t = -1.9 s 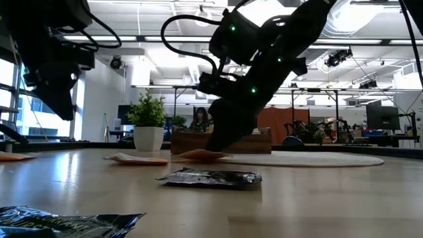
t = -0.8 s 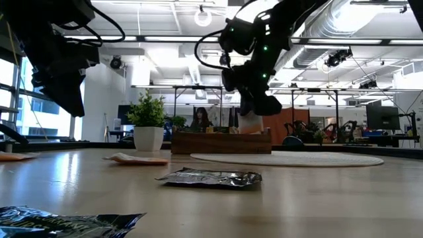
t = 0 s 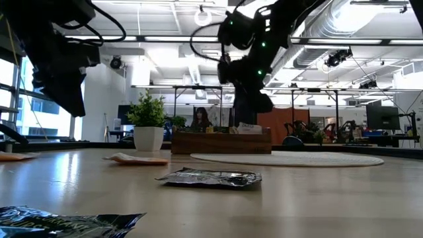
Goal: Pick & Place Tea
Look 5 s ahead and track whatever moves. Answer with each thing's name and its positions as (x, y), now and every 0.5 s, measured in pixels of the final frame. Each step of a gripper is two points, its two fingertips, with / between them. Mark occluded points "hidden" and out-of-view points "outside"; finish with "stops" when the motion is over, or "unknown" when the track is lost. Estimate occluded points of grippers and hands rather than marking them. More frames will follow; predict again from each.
white and orange tea packet: (9, 157) (9, 157) (49, 141) (88, 126) (111, 118) (131, 112) (143, 109) (143, 109) (145, 108) (149, 109) (163, 124)
robot's left gripper: (78, 115)/(83, 115) (36, 138)/(38, 136) (6, 158)/(8, 160) (71, 136)/(71, 136) (130, 101)/(130, 101) (140, 104)/(140, 103) (145, 99)/(146, 99) (143, 102)/(143, 102) (143, 102)/(144, 102) (148, 98)/(148, 98) (143, 102)/(145, 102)
robot's right gripper: (236, 114)/(235, 109) (176, 79)/(177, 79) (173, 75)/(174, 75) (162, 80)/(168, 83) (149, 97)/(154, 102) (151, 95)/(157, 101) (148, 91)/(152, 94) (151, 95)/(152, 96) (148, 91)/(154, 97) (151, 94)/(153, 96) (157, 106)/(157, 106)

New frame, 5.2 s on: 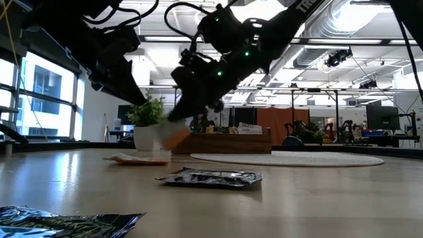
white and orange tea packet: (172, 134) (238, 91) (249, 119) (247, 126) (247, 128) stops
white and orange tea packet: (135, 159) (135, 159) (135, 159) (135, 159) (135, 159) (135, 159) (135, 159) (135, 159) (133, 159) (163, 130) (244, 107)
robot's left gripper: (141, 104)/(144, 102) (139, 106)/(142, 104) (142, 103)/(146, 101) (143, 101)/(147, 100) (143, 101)/(147, 100) (148, 97)/(152, 94) (142, 104)/(145, 98) (108, 116)/(106, 110) (89, 113)/(86, 109) (92, 113)/(91, 109) (94, 112)/(93, 108)
robot's right gripper: (168, 117)/(168, 117) (234, 82)/(234, 82) (248, 108)/(248, 108) (242, 118)/(242, 118) (238, 115)/(242, 114) (225, 79)/(230, 79) (177, 63)/(182, 68) (128, 121)/(134, 123) (122, 161)/(127, 161) (150, 116)/(150, 116) (238, 94)/(238, 94)

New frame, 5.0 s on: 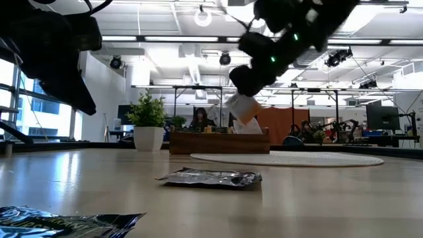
white and orange tea packet: (244, 107) (247, 120) (247, 124) (246, 124) (246, 125) stops
dark foil tea packet: (210, 178) (210, 178) (210, 178) (210, 178) (210, 178) (210, 178) (210, 178) (207, 174) (191, 155) (175, 137) (162, 121)
robot's left gripper: (94, 112)/(93, 108) (104, 105)/(106, 102) (103, 107)/(104, 104) (98, 109)/(99, 106) (99, 109)/(100, 105) (101, 108)/(102, 104) (104, 106)/(105, 102) (107, 100)/(108, 94) (107, 101)/(107, 95) (120, 86)/(120, 76) (133, 116)/(135, 107)
robot's right gripper: (238, 94)/(238, 94) (245, 107)/(245, 107) (243, 109)/(246, 108) (247, 107)/(253, 103) (254, 125)/(254, 125) (244, 124)/(244, 124) (206, 56)/(206, 59) (235, 146)/(228, 154) (255, 209)/(245, 200) (215, 172)/(213, 170) (175, 116)/(175, 115)

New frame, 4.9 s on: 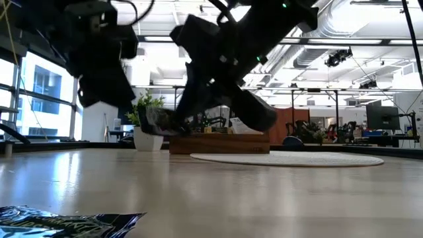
dark foil tea packet: (162, 122) (164, 121) (170, 129) (157, 124) (160, 123) (160, 132) (158, 138) (158, 138) (167, 134) (171, 134) (177, 117)
robot's left gripper: (131, 108)/(133, 98) (142, 112)/(143, 102) (145, 109)/(146, 99) (151, 115)/(152, 109) (152, 112)/(152, 112) (148, 124)/(148, 124) (144, 128)/(144, 128) (146, 128)/(146, 128) (154, 120)/(154, 120) (156, 119)/(156, 119) (140, 133)/(141, 132)
robot's right gripper: (178, 119)/(177, 119) (177, 117)/(177, 117) (185, 127)/(185, 126) (164, 108)/(163, 107) (164, 107)/(163, 106) (189, 123)/(188, 115) (189, 139)/(190, 136) (178, 104)/(183, 111) (180, 120)/(184, 127) (181, 123)/(182, 123) (185, 124)/(185, 124)

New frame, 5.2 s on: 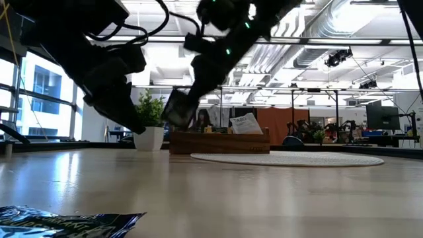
dark foil tea packet: (180, 109) (195, 115) (192, 122) (191, 128) (188, 135) (188, 135) hidden hidden (188, 135) stops
dark foil tea packet: (56, 226) (56, 226) (56, 226) (56, 226) (56, 226) (56, 226) (87, 208) (141, 177) (171, 170) (168, 169) (177, 162)
robot's left gripper: (141, 132)/(143, 131) (141, 132)/(143, 132) (141, 132)/(143, 131) (140, 132)/(142, 132) (137, 135)/(138, 135) (137, 135)/(138, 134) (138, 135)/(138, 134) (135, 137)/(135, 135) (130, 139)/(132, 134) (134, 137)/(136, 133) (135, 137)/(136, 133)
robot's right gripper: (185, 105)/(185, 105) (197, 118)/(197, 118) (194, 116)/(194, 116) (193, 119)/(194, 118) (176, 85)/(177, 85) (133, 38)/(129, 53) outside/(52, 220) (172, 169)/(165, 157) (177, 130)/(171, 123) (183, 167)/(181, 165) (193, 184)/(193, 184)

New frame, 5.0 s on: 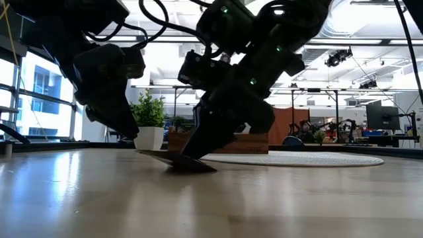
dark foil tea packet: (177, 161) (183, 146) (190, 131) (189, 126) (187, 124) (187, 126) stops
robot's right gripper: (192, 182)/(192, 182) (191, 135)/(191, 135) (196, 112)/(196, 112) (196, 107)/(196, 107) (190, 108)/(190, 108) (197, 117)/(199, 115) (194, 124)/(195, 124) (186, 128)/(186, 128) (174, 100)/(174, 99) (179, 104)/(181, 103) (185, 113)/(188, 111)

